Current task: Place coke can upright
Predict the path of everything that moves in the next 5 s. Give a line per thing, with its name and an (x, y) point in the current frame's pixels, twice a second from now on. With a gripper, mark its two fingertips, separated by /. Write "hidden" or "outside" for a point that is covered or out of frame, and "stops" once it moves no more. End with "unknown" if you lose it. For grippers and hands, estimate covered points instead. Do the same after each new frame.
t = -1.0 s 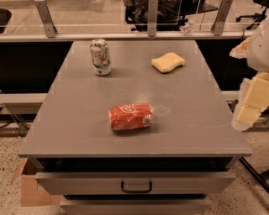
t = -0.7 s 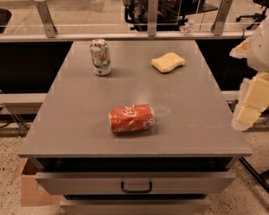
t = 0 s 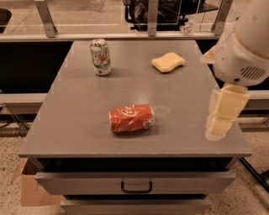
red coke can: (132, 118) (132, 117) (132, 118) (132, 118) (132, 118) (131, 119) (131, 121) (132, 108) (142, 94) (145, 92) (147, 88)
robot gripper: (213, 138)/(202, 60) (181, 142)/(174, 70) (160, 143)/(156, 76) (144, 144)/(143, 80) (135, 146)/(136, 83) (129, 146)/(131, 91) (129, 139)/(131, 107) (129, 126)/(131, 97) (135, 109)/(135, 83) (137, 106)/(138, 81) (137, 100)/(140, 77)

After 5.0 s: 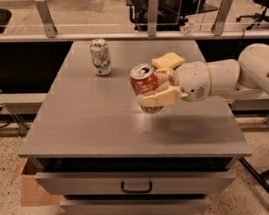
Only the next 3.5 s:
red coke can: (147, 88) (148, 90) (150, 93) (152, 97) (153, 100) (154, 102) (155, 104) (156, 105)
robot gripper: (137, 100)/(140, 77) (139, 100)/(142, 79) (141, 103)/(144, 82) (143, 106)/(146, 86) (144, 109)/(147, 89) (151, 115)/(153, 90) (168, 124)/(170, 87) (186, 133)/(188, 85)

